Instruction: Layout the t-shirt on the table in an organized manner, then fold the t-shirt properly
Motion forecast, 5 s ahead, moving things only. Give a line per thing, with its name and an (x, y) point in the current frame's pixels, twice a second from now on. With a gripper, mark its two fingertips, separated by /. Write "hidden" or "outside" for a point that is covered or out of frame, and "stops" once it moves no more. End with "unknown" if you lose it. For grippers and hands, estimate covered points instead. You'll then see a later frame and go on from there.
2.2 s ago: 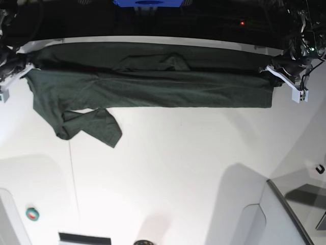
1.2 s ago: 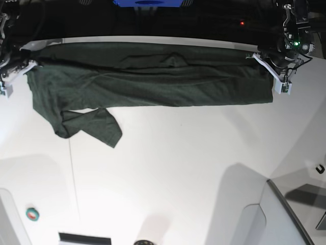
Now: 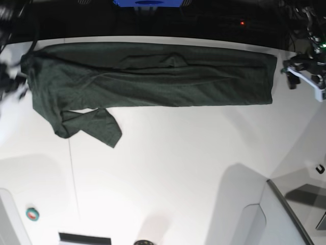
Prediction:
dark green t-shirt: (140, 81) (140, 81) (140, 81) (140, 81) (140, 81) (143, 80) (148, 76) stops
robot's left gripper: (310, 84)/(291, 87) (309, 79)/(309, 79) (310, 75)/(310, 75) (309, 75)/(309, 75) (309, 75)/(309, 75) (308, 75)/(308, 75) (308, 77)/(308, 77) (308, 76)/(308, 76) (308, 75)/(308, 75) (308, 75)/(308, 75) (276, 86)/(276, 86)
robot's right gripper: (26, 100)/(15, 96) (91, 141)/(79, 147) (112, 137)/(101, 142) (106, 142)/(105, 142) (104, 162)/(103, 162) (95, 123)/(94, 124) (140, 62)/(140, 62) (157, 88)/(156, 89) (178, 77)/(178, 77) (173, 93)/(160, 104) (52, 110)/(52, 110)

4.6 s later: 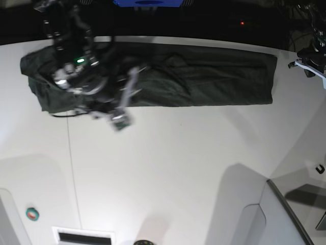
dark green t-shirt: (148, 77) (148, 77) (148, 78) (147, 79) (148, 79) (148, 79) (148, 79) (146, 80) (157, 84) (177, 86) (172, 87)
robot's left gripper: (308, 75)/(308, 75) (253, 88)/(253, 88) (241, 81)/(241, 81) (242, 79)/(242, 79) (249, 97)/(249, 97) (305, 89)/(293, 102) (286, 75)/(269, 84) (261, 80)/(254, 83) (257, 97)/(256, 98) (290, 88)/(289, 88) (293, 104)/(292, 104)
robot's right gripper: (142, 105)/(128, 113) (53, 112)/(53, 112) (46, 110)/(46, 110) (37, 114)/(37, 114) (30, 132)/(30, 132) (44, 113)/(43, 113) (45, 111)/(44, 111) (45, 108)/(44, 108) (45, 103)/(45, 103) stops

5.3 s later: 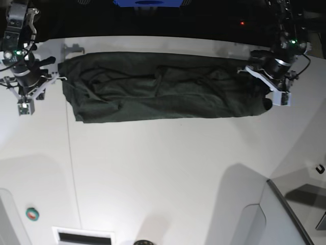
dark green t-shirt: (162, 87) (154, 87) (146, 87) (144, 87) (144, 87) (144, 87) (144, 87) (144, 87) (144, 87) (144, 87) (140, 90)
robot's left gripper: (256, 97)/(254, 97) (212, 104)/(211, 104) (164, 105)/(162, 104) (153, 99)/(151, 99) (157, 93)/(150, 91) (159, 104)/(141, 97) (235, 99)/(235, 99) (269, 84)/(269, 84) (277, 76)/(277, 76) stops
robot's right gripper: (45, 102)/(45, 102) (45, 102)/(45, 102) (36, 101)/(36, 101) (28, 99)/(28, 99) (28, 102)/(28, 102) (40, 106)/(40, 106) (138, 109)/(138, 110) (145, 102)/(145, 102) (158, 89)/(158, 89) (175, 89)/(175, 90) (129, 81)/(129, 81)

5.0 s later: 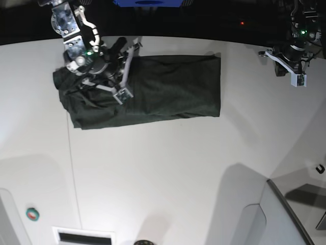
dark green t-shirt: (140, 90) (140, 90) (143, 90) (154, 91) (157, 91) (157, 92) (157, 92) (155, 93) (148, 95) (146, 97) (152, 100)
robot's left gripper: (278, 74)/(277, 74) (269, 83)/(269, 83) (205, 102)/(205, 102) (217, 103)/(217, 103) (235, 108)/(235, 108) (271, 95)/(271, 95) (241, 101)/(241, 101) (229, 105)/(229, 105) (226, 104)/(226, 104) (201, 109)/(201, 109) (200, 111)/(200, 111)
robot's right gripper: (131, 78)/(131, 78) (131, 103)/(131, 104) (82, 126)/(78, 126) (47, 111)/(37, 106) (79, 100)/(66, 97) (87, 101)/(75, 97) (108, 97)/(95, 95) (116, 97)/(104, 95) (109, 96)/(108, 96) (106, 111)/(104, 111) (138, 110)/(137, 110)

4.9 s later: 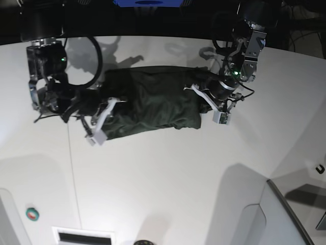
dark green t-shirt: (151, 100) (157, 99) (158, 97) (158, 96) (159, 96) (161, 96) (162, 96) (163, 96) (164, 98) stops
robot's left gripper: (199, 111)/(199, 111) (192, 108)/(192, 108) (192, 108)/(192, 108) (192, 112)/(192, 112) (211, 114)/(210, 114) (196, 106)/(196, 106) (198, 107)/(198, 107) (198, 107)/(198, 107) (200, 109)/(200, 109) (226, 112)/(226, 112) (279, 97)/(279, 97)
robot's right gripper: (132, 111)/(131, 111) (158, 115)/(156, 115) (168, 110)/(166, 110) (173, 110)/(171, 110) (170, 107)/(168, 107) (178, 108)/(176, 107) (180, 110)/(177, 109) (190, 113)/(177, 110) (204, 104)/(190, 104) (214, 98)/(199, 99) (222, 91)/(209, 94)

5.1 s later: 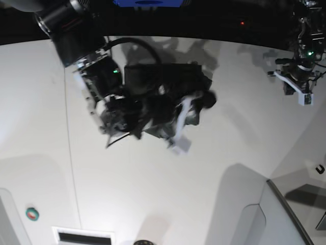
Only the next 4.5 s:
robot's left gripper: (285, 93)/(285, 93) (298, 81)/(298, 81) (297, 81)/(297, 81) (290, 79)/(290, 79) (254, 101)/(238, 100) (205, 105)/(184, 102) (204, 101)/(186, 102) (184, 96)/(180, 96) (194, 109)/(190, 105) (191, 119)/(190, 113)
robot's right gripper: (216, 104)/(205, 107) (163, 113)/(163, 113) (188, 117)/(188, 117) (173, 130)/(173, 130) (98, 114)/(98, 114) (98, 112)/(98, 112) (96, 110)/(96, 110) (70, 112)/(70, 112) (49, 104)/(49, 104) (49, 104)/(49, 104)

